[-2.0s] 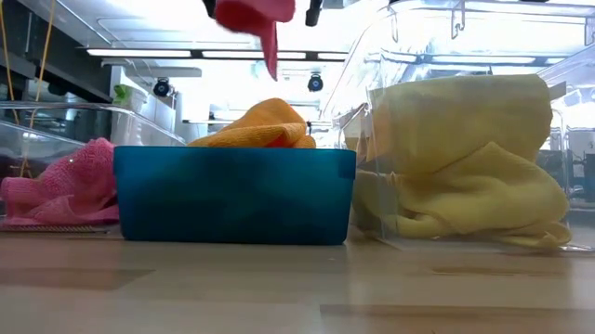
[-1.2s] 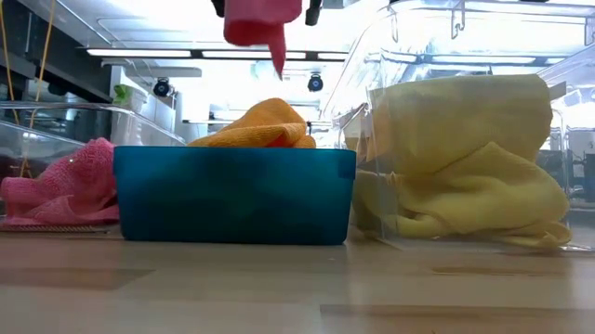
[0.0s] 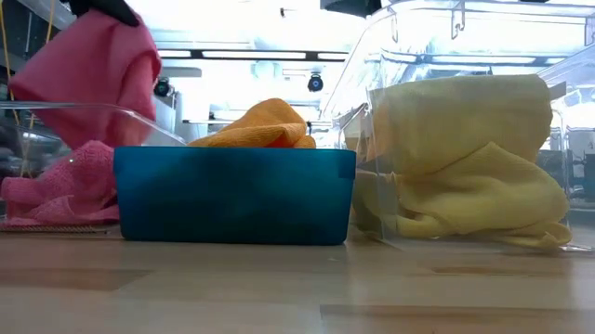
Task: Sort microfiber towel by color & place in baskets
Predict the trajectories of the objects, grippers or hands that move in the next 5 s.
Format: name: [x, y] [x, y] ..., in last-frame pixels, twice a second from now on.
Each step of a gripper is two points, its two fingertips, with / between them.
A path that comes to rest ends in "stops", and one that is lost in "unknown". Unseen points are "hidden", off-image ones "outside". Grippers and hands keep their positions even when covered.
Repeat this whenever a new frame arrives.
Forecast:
pink microfiber towel: [95, 82] [74, 129] [62, 167] [62, 169] [67, 155] stops
robot's left gripper: [137, 30]/[137, 30] [89, 100]/[89, 100] [114, 154]/[114, 154] [96, 183]/[82, 180] [93, 107]/[59, 87] [138, 56]/[135, 46] [144, 64]/[144, 64] [158, 78]/[158, 78] stops
robot's right gripper: outside/[323, 6] outside/[329, 24] [319, 1]/[330, 27] [319, 4]/[331, 30] [320, 5]/[331, 30] [368, 2]/[372, 15] [406, 32]/[406, 33] [427, 24]/[427, 24] [494, 27]/[494, 27] [500, 2]/[500, 2] [489, 27]/[489, 27]

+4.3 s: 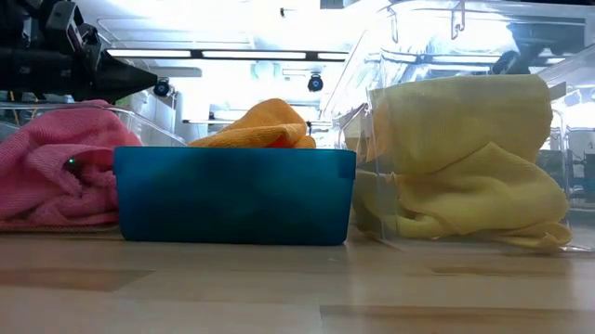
robot's right gripper: [485, 0]/[485, 0] [503, 21]/[503, 21] [473, 59]/[473, 59] [468, 91]/[468, 91] stops

